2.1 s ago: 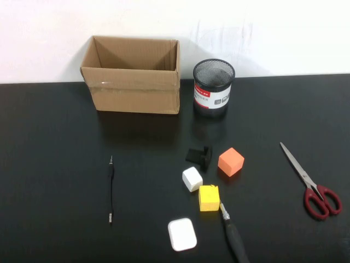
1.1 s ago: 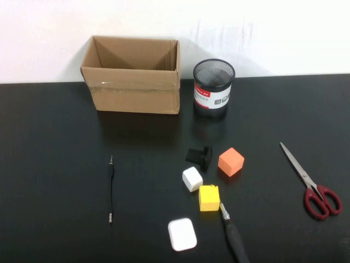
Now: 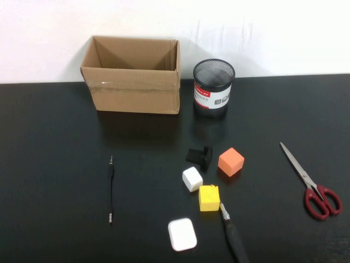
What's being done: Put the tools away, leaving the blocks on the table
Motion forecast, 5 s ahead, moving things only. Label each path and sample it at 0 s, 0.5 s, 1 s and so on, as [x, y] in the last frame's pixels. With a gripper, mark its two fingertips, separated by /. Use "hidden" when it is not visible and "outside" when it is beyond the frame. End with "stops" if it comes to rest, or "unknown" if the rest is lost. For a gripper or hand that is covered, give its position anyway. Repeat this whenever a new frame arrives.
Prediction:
red-handled scissors: [313, 187] [313, 187] [313, 187] [313, 187] [313, 187] [313, 187] [310, 168] [249, 87] [183, 40] [147, 46] hidden
robot's right gripper: outside outside outside outside [329, 157]/[344, 151] [317, 167]/[330, 161] [319, 156]/[319, 156] [252, 11]/[253, 11] outside outside outside

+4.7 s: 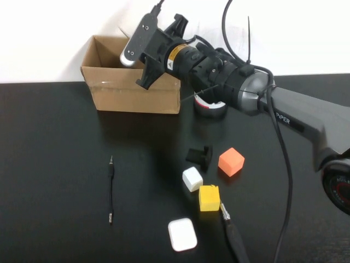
large black-handled screwdriver: [234, 235] [234, 235] [234, 235] [234, 235] [234, 235] [234, 235] [234, 235] [244, 227] [229, 114] [225, 77] [221, 50]
yellow block: [209, 198] [209, 198] [209, 198] [209, 198] [209, 198] [209, 198] [209, 198] [175, 206] stops
robot's right gripper: outside outside outside [308, 99]/[319, 95] [286, 177]/[296, 174] [237, 209]/[256, 202] [226, 221]/[243, 213] [246, 198]/[247, 198] [232, 46]/[232, 46] outside outside

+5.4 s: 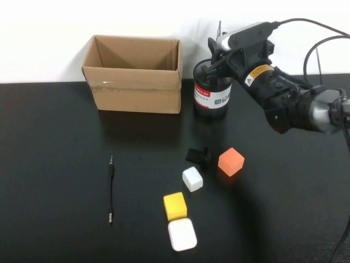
large black-handled screwdriver: [215, 65] [210, 74] stops

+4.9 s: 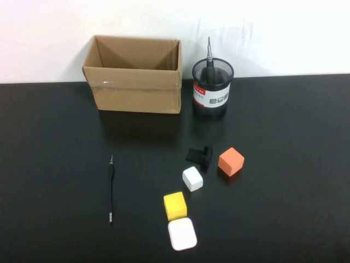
thin black precision screwdriver: [111, 190] [111, 190] [111, 190] [111, 190] [111, 190] [128, 157] [160, 100] [200, 46] [209, 63] [214, 76] [214, 77]
robot's left gripper: outside outside [55, 171]/[55, 171] [102, 158]/[103, 158] [102, 169]/[119, 169] [115, 167]/[118, 168] [162, 65]/[165, 65] [206, 1]/[209, 2] [213, 19]/[216, 20] [216, 30]/[227, 34] [218, 7]/[231, 12]

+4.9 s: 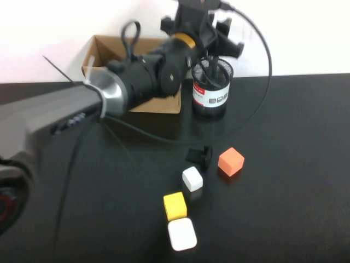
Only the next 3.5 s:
robot's left gripper: [218, 18]/[231, 23] outside outside [26, 131]/[26, 131] outside outside outside outside

